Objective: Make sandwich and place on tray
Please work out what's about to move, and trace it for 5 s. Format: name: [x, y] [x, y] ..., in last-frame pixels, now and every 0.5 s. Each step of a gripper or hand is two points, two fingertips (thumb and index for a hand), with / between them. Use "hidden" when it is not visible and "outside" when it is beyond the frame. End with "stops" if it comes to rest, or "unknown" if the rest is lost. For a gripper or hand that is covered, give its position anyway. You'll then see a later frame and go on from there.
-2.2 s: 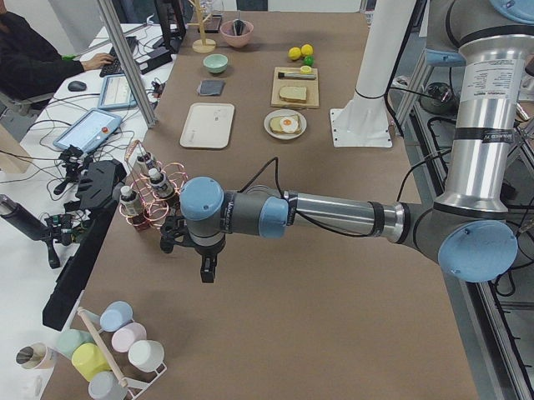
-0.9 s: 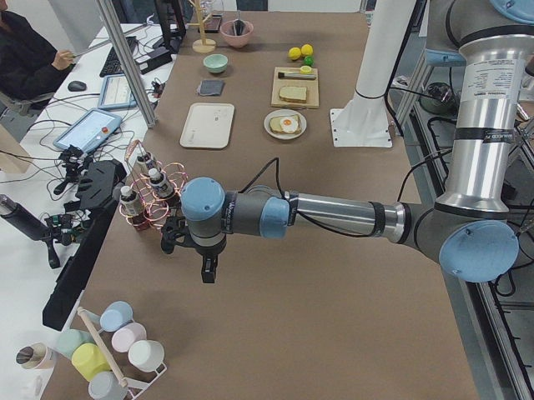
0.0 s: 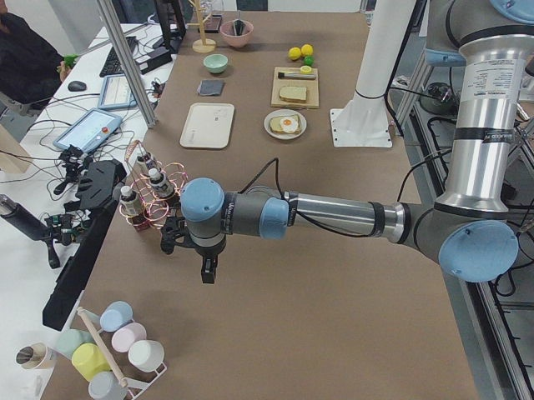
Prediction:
robot's left gripper: [211, 277]/[215, 246] [212, 277]/[216, 246] [210, 276]/[215, 245] [209, 275]/[214, 245] [208, 274]/[213, 244] [206, 259]/[211, 229] [214, 220]/[218, 194] [225, 192]/[226, 168] [234, 172]/[232, 150] [244, 160]/[241, 140] [245, 158]/[242, 138]
robot's right gripper: outside outside outside outside outside outside [255, 4]/outside [250, 15]/[250, 10] [251, 30]/[251, 26] [258, 42]/[259, 39] [269, 64]/[270, 60]

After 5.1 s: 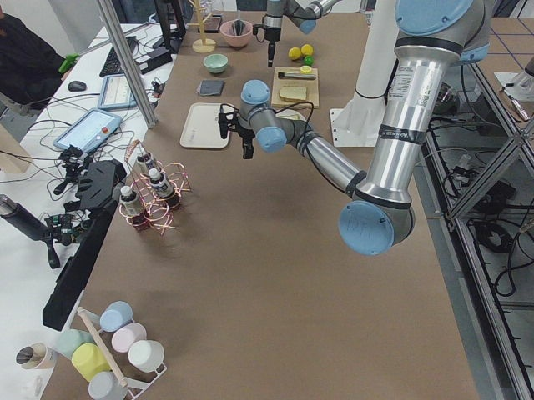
robot's right gripper: [271, 67]/[272, 62] [280, 75]/[279, 69] [286, 81]/[285, 75] [292, 85]/[291, 80] [296, 88]/[295, 83] [297, 87]/[297, 83] [298, 87]/[297, 85] [298, 89]/[298, 87] [298, 88]/[298, 88] stops

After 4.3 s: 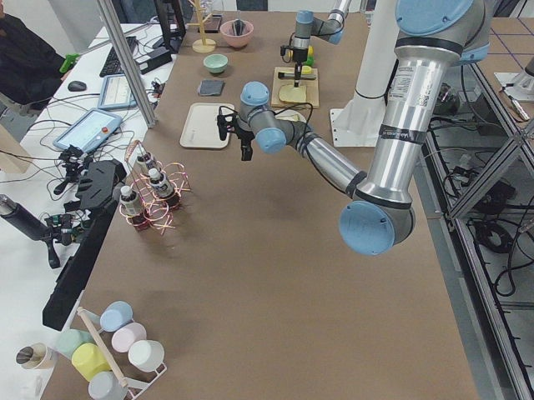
plain bread slice: [292, 93] [289, 97] [287, 101] [284, 105] [284, 109] [284, 113] [285, 116] [285, 118] hidden hidden hidden
robot's left gripper: [243, 160]/[240, 140] [243, 161]/[240, 141] [243, 162]/[240, 142] [243, 163]/[240, 143] [241, 164]/[238, 145] [241, 165]/[238, 146] [240, 165]/[237, 146] [240, 165]/[237, 146] [241, 156]/[239, 137] [256, 144]/[253, 126] [272, 142]/[270, 127]
robot's right gripper: [297, 86]/[297, 86] [295, 86]/[295, 86] [293, 89]/[293, 89] [289, 96]/[289, 96] [287, 102]/[287, 102] [287, 108]/[287, 108] [289, 109]/[289, 109] [289, 109]/[290, 108] [282, 101]/[284, 100] [270, 89]/[273, 88] [265, 82]/[269, 82]

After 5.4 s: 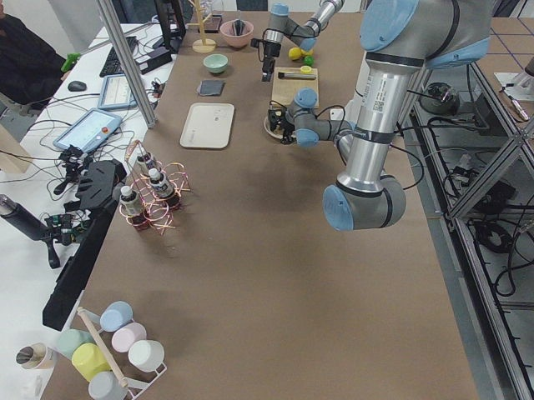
plain bread slice: [285, 118] [283, 119] [281, 119] [279, 119] [275, 117] [258, 113] [241, 110] [225, 106] [209, 112] [203, 117] [200, 120]
round white plate: [285, 124] [284, 124] [283, 124] [282, 123] [279, 121] [262, 117] [246, 114] [229, 110] [213, 116] [209, 121] [206, 124]
bread slice with fried egg: [285, 124] [284, 124] [283, 124] [281, 124] [278, 122] [261, 118] [245, 115] [228, 111] [212, 117] [207, 122] [204, 125]
robot's left gripper: [282, 143]/[280, 130] [285, 142]/[284, 134] [286, 143]/[285, 135] [286, 138]/[285, 138] [282, 135]/[282, 135] [274, 133]/[273, 133] [256, 130]/[256, 129] [237, 123]/[237, 123] [223, 128]/[223, 127] [215, 135]/[215, 135] [215, 137]/[213, 134]
robot's right gripper: [265, 82]/[269, 81] [265, 82]/[269, 81] [265, 82]/[269, 82] [265, 82]/[269, 82] [265, 82]/[269, 82] [265, 81]/[269, 81] [270, 77]/[274, 77] [272, 73]/[275, 73] [270, 72]/[273, 72] stops

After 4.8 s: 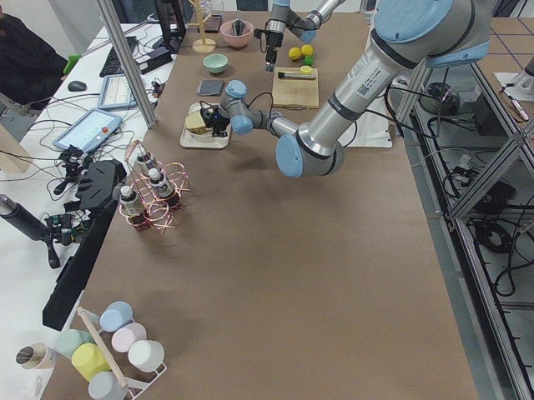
robot's left gripper: [214, 136]/[214, 136] [216, 139]/[211, 128] [213, 138]/[207, 122] [208, 143]/[202, 126] [213, 153]/[209, 134] [206, 175]/[205, 155] [191, 228]/[197, 203] [209, 273]/[214, 243] [220, 287]/[223, 256] [225, 293]/[228, 262] [224, 293]/[227, 262]
robot's right gripper: [268, 71]/[271, 71] [268, 71]/[271, 71] [267, 70]/[270, 70] [260, 63]/[264, 63] [253, 54]/[256, 51] [252, 38]/[253, 30] [258, 15]/[257, 6] [267, 9]/[266, 2] stops

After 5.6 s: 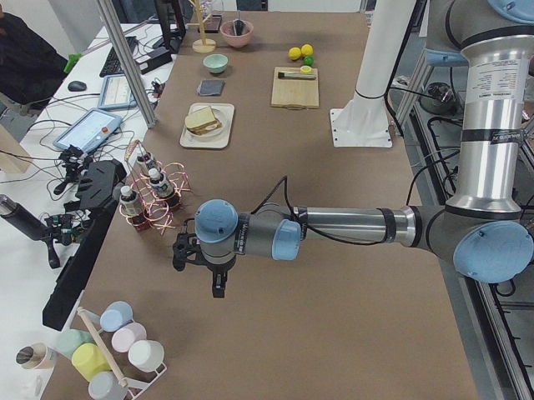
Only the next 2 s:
person's hand: outside [66, 73]/[69, 76] [87, 52]/[92, 56] [97, 48]/[104, 50] [103, 47]/[110, 48]

